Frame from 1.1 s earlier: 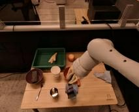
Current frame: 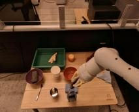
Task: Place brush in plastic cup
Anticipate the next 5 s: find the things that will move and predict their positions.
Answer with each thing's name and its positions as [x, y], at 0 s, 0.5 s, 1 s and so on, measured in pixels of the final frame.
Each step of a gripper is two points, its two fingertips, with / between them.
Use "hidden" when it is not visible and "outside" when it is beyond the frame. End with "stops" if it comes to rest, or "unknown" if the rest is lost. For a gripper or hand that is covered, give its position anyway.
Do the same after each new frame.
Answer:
black-handled brush: [73, 89] [76, 89] [79, 88] [80, 86] [86, 91] [92, 94] stops
blue plastic cup: [72, 97] [74, 97] [75, 97] [72, 97] [70, 99] [70, 100] hidden hidden hidden hidden hidden
robot's right gripper: [73, 82]/[72, 81] [76, 82]/[76, 81] [82, 81]/[80, 78] [82, 81]/[76, 72] [80, 82]/[72, 70] [72, 81]/[69, 77] [71, 79]/[70, 79] stops

